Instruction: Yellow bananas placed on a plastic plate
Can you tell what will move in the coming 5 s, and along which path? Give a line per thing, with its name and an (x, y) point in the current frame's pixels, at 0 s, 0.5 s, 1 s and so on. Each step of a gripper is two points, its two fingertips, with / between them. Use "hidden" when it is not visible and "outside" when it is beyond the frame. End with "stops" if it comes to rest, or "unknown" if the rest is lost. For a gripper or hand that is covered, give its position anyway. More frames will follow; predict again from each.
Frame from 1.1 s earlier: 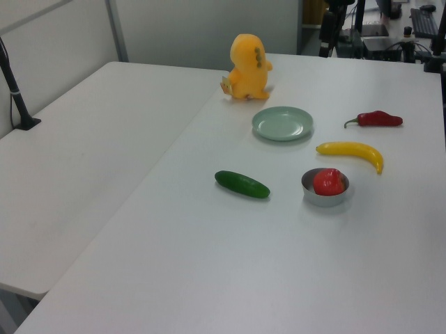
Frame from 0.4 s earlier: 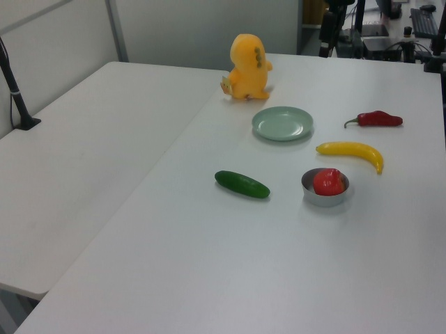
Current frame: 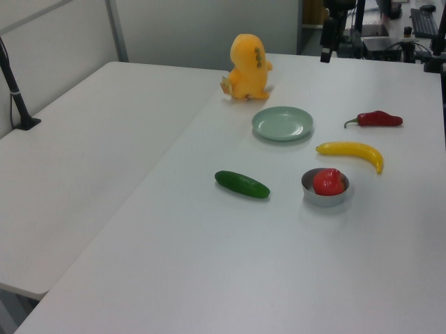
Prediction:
yellow banana: (353, 151) (353, 151) (353, 151) (353, 151) (353, 151) (353, 151) (354, 150) (332, 127) (306, 98) (286, 95) (282, 104)
black robot gripper: (325, 61)/(334, 49) (333, 86)/(342, 72) (350, 118)/(356, 101) (352, 139)/(358, 122) (352, 149)/(357, 132) (354, 154)/(357, 138) (356, 154)/(357, 141) (334, 131)/(336, 121) (308, 104)/(312, 95) (286, 102)/(292, 94) (283, 109)/(289, 100)

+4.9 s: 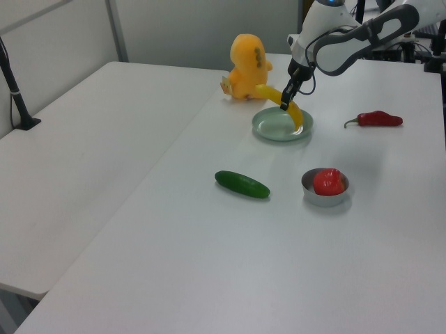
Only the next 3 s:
yellow banana: (282, 102) (279, 117) stops
black robot gripper: (284, 109)/(289, 100) (281, 109)/(291, 98) (285, 89)/(297, 77) (305, 58)/(321, 48) (323, 48)/(343, 39) (324, 58)/(340, 47) (326, 66)/(335, 54)

